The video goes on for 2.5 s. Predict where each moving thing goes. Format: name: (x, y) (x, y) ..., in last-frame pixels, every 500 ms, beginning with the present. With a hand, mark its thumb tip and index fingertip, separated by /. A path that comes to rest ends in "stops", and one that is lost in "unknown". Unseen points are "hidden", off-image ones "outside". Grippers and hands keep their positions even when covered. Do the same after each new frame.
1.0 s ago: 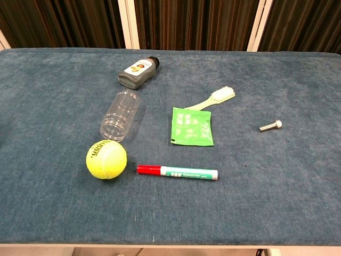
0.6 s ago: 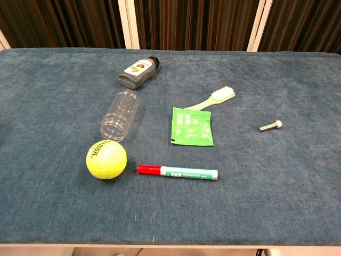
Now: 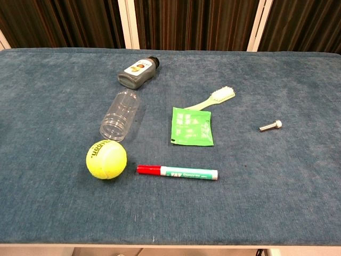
robot hand: outside (330, 110)/(314, 85) (282, 122)/(272, 107) (274, 129)/(268, 118) (269, 128)/(266, 121) (267, 126)/(265, 118)

